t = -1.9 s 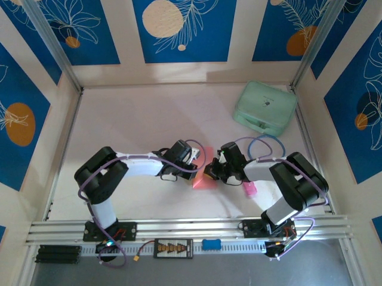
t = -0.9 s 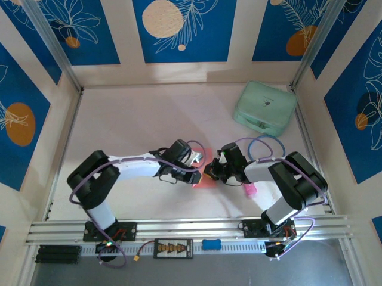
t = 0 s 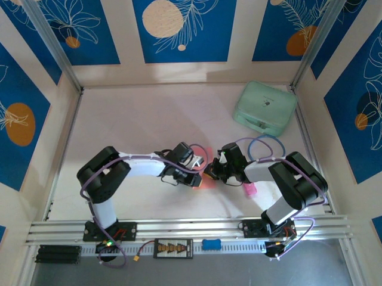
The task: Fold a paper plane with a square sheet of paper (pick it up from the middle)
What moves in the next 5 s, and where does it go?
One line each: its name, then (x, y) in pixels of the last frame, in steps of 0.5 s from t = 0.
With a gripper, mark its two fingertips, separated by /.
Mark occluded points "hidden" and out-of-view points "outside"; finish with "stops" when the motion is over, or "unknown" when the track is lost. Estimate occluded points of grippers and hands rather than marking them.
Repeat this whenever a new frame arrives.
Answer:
robot's left gripper: (199, 185)/(200, 185) (198, 187)/(198, 187) (193, 189)/(194, 190) (202, 180)/(202, 180) (200, 183)/(200, 183) (199, 183)/(199, 183) (196, 185)/(196, 185) (196, 185)/(196, 185) (195, 183)/(196, 184) (197, 182)/(199, 182) (191, 185)/(193, 186)
robot's right gripper: (205, 172)/(205, 172) (205, 172)/(205, 172) (205, 172)/(205, 172) (205, 172)/(205, 172) (205, 172)/(206, 172) (202, 173)/(202, 174) (211, 165)/(211, 165) (203, 170)/(204, 170) stops

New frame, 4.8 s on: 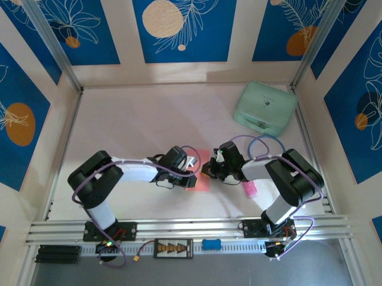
pink folded paper: (198, 170) (198, 170) (198, 170) (198, 170) (198, 170) (198, 170) (199, 170) (199, 170) (198, 169) (198, 169) (199, 163)
robot's left gripper: (194, 184)/(196, 184) (187, 188)/(189, 188) (184, 191)/(184, 191) (191, 175)/(192, 175) stops
robot's right gripper: (202, 171)/(202, 171) (202, 171)/(202, 171) (202, 171)/(202, 171) (202, 169)/(203, 169) (206, 170)/(210, 172) (206, 184)/(212, 187) (206, 184)/(212, 188) (201, 177)/(208, 182) (200, 169)/(207, 174) (202, 169)/(205, 172) (202, 167)/(203, 168)

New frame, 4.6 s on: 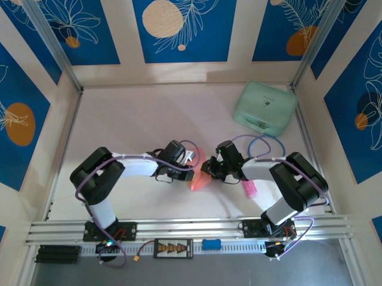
pink folded paper: (198, 169) (200, 161) (207, 154) (200, 161) (192, 168) (187, 172) stops
robot's left gripper: (192, 177)/(193, 177) (188, 172)/(193, 173) (162, 165)/(171, 165) (125, 165)/(140, 159) (113, 160)/(131, 152) (149, 162)/(159, 159) (163, 166)/(171, 164) (167, 166)/(175, 163) (171, 169)/(179, 165) (173, 174)/(180, 172) (174, 175)/(179, 173)
robot's right gripper: (202, 169)/(205, 171) (203, 167)/(203, 167) (211, 155)/(211, 155) (202, 160)/(203, 160) (173, 176)/(183, 171) (199, 169)/(201, 170) (197, 167)/(198, 167) (196, 168)/(197, 168) (195, 174)/(195, 174) stops

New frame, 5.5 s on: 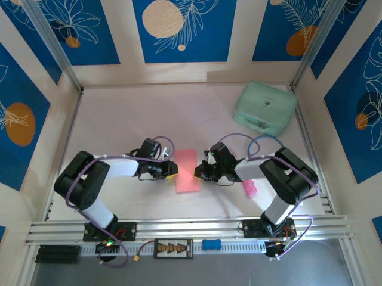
pink folded paper: (187, 171) (186, 171) (184, 170) (182, 169) (181, 169) (181, 168) (181, 168) (180, 168) (177, 170) (176, 173) (177, 175)
robot's left gripper: (176, 174)/(179, 173) (177, 173)/(177, 173) (174, 172)/(174, 172) (172, 170)/(173, 170) (172, 171)/(173, 170) (172, 170)/(172, 170) (172, 170)/(172, 170) (170, 171)/(172, 170) (161, 161)/(167, 159) (174, 159)/(175, 159) (177, 165)/(178, 165)
robot's right gripper: (194, 175)/(195, 175) (194, 175)/(195, 175) (182, 181)/(190, 177) (172, 196)/(178, 183) (174, 190)/(178, 180) (176, 188)/(178, 183) (177, 186)/(178, 184) (178, 185)/(179, 185) (180, 185)/(180, 185) (175, 189)/(176, 189) (172, 187)/(173, 187)

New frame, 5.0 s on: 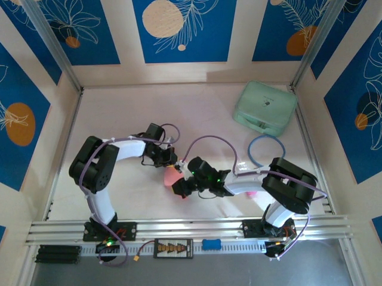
robot's right gripper: (172, 187)/(173, 187) (176, 183)/(176, 183) (182, 181)/(182, 181) stops

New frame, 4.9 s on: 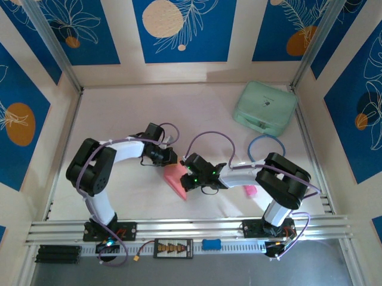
robot's left gripper: (175, 164)/(177, 163) (167, 165)/(167, 165) (175, 177)/(176, 177) (177, 180)/(177, 180) (174, 185)/(175, 185) stops
robot's right gripper: (184, 182)/(184, 181) (183, 182)/(184, 181) (183, 182)/(184, 182) (183, 182)/(184, 181) (183, 182)/(184, 182) (181, 179)/(187, 177) (176, 190)/(176, 190) (178, 192)/(178, 192) stops

